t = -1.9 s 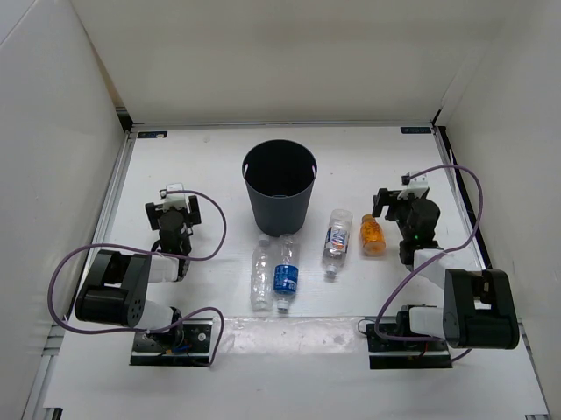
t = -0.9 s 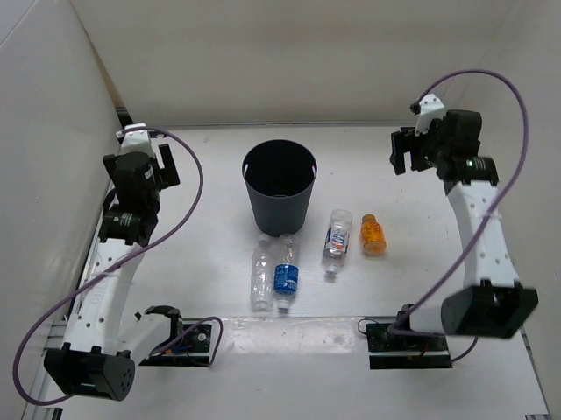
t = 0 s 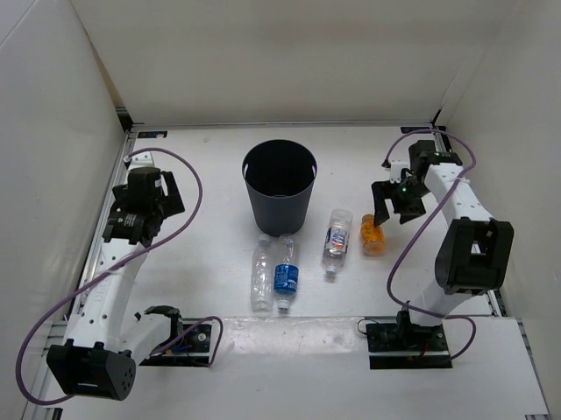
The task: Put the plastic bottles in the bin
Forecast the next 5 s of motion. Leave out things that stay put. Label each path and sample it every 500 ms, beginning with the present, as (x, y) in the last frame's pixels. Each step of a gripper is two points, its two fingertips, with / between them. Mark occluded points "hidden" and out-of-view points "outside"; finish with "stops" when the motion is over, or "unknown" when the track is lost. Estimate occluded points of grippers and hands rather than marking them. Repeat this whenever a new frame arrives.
small orange bottle: (373, 235) (373, 235) (377, 233) (379, 226) (397, 141) (325, 130) (282, 150) (275, 164) (273, 176) (270, 189) (268, 189)
robot's left gripper: (139, 210)/(171, 201) (136, 216)/(168, 205) (134, 223)/(165, 211) (137, 225)/(168, 213) (141, 224)/(172, 212) (136, 225)/(165, 210) (141, 227)/(168, 211) (143, 227)/(171, 212) (144, 227)/(172, 211) (146, 230)/(174, 215) (147, 237)/(175, 222)
robot's right gripper: (375, 225)/(399, 223) (364, 243)/(387, 240) (372, 245)/(390, 242) (374, 239)/(391, 237) (385, 152)/(404, 155) (316, 147)/(334, 139) (281, 171)/(294, 155) (279, 170)/(299, 147) (292, 154)/(316, 134) (339, 165)/(365, 162) (339, 200)/(363, 200)

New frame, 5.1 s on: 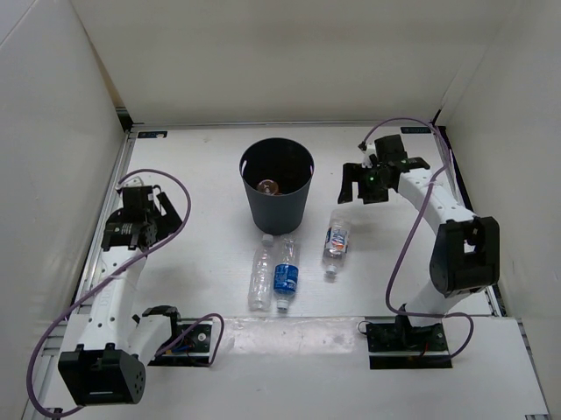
clear bottle with white, blue and orange label: (337, 242) (337, 242) (339, 242) (351, 242) (364, 242) (371, 223) (371, 164) (370, 121) (317, 129) (299, 137) (281, 154)
robot's left gripper: (147, 239)/(175, 224) (148, 243)/(176, 229) (146, 248)/(175, 233) (145, 250)/(174, 235) (147, 245)/(175, 231) (147, 244)/(175, 229) (159, 231)/(185, 215) (169, 209)/(195, 196) (161, 241)/(190, 232) (153, 247)/(182, 233) (161, 243)/(188, 226)
robot's right gripper: (339, 202)/(362, 202) (330, 218)/(353, 218) (328, 231)/(349, 230) (343, 234)/(360, 233) (356, 240)/(380, 235) (360, 234)/(378, 230) (356, 155)/(375, 152) (357, 95)/(381, 94) (285, 125)/(305, 108) (291, 140)/(300, 127) (292, 135)/(299, 126)

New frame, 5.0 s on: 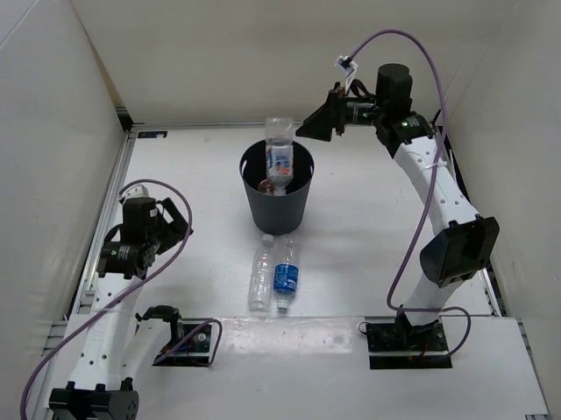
dark grey bin: (277, 185) (277, 185) (291, 179) (304, 175) stops
clear bottle with white, blue and orange label: (280, 155) (271, 186) (287, 178) (297, 174) stops
clear unlabelled bottle: (262, 273) (262, 273) (262, 273) (262, 273) (259, 273) (252, 275) (242, 267) (237, 163) (261, 95) (304, 95) (311, 136)
robot's left gripper: (161, 243)/(188, 226) (173, 225)/(201, 214) (235, 224)/(261, 229) (247, 224)/(273, 232) (244, 248)/(269, 257) (246, 262)/(269, 269) (237, 255)/(256, 260) (222, 142)/(246, 145) (256, 65)/(280, 68) (299, 84)/(319, 87) (304, 123)/(329, 128)
robot's right gripper: (294, 132)/(302, 123) (305, 113)/(314, 103) (324, 114)/(338, 106) (334, 119)/(348, 113) (331, 131)/(345, 127) (332, 132)/(347, 129) (341, 130)/(356, 130) (343, 129)/(358, 130) (351, 128)/(366, 129) (369, 124)/(384, 127) (370, 122)/(385, 126)

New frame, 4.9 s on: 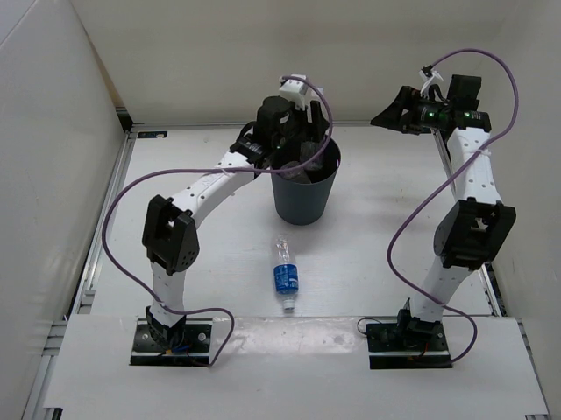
clear unlabelled bottle: (313, 133) (298, 153) (296, 161) stops
clear bottle with blue label: (286, 273) (286, 273) (286, 273) (286, 273) (286, 273) (283, 273) (272, 265) (257, 248) (246, 187) (266, 87) (311, 124)
robot's left gripper: (306, 119)/(329, 124) (286, 95)/(316, 106) (237, 162)/(268, 174) (265, 225)/(291, 235) (271, 239)/(295, 248) (272, 252)/(293, 256) (267, 247)/(284, 248) (251, 235)/(268, 237) (226, 167)/(246, 171) (244, 56)/(268, 62) (304, 92)/(326, 100)
robot's right gripper: (371, 121)/(386, 125) (361, 124)/(376, 128) (353, 126)/(367, 129) (348, 137)/(362, 140) (347, 143)/(361, 147) (347, 147)/(361, 151) (347, 146)/(362, 151) (352, 143)/(366, 149) (354, 141)/(368, 147) (356, 141)/(370, 147) (373, 139)/(388, 147)

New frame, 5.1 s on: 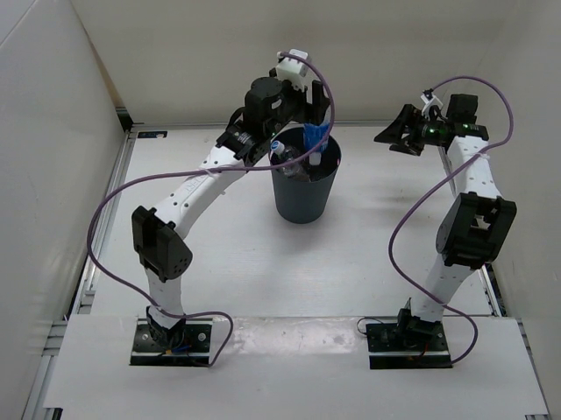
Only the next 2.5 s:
clear bottle with blue label: (316, 129) (324, 157) stops
robot's left gripper: (302, 91)/(329, 100) (259, 79)/(292, 87) (150, 156)/(185, 149) (141, 212)/(169, 195) (142, 233)/(169, 216) (150, 220)/(178, 208)
robot's right gripper: (374, 139)/(389, 147) (368, 140)/(382, 147) (367, 147)/(386, 151) (366, 157)/(386, 160) (368, 161)/(389, 158) (368, 185)/(388, 180)

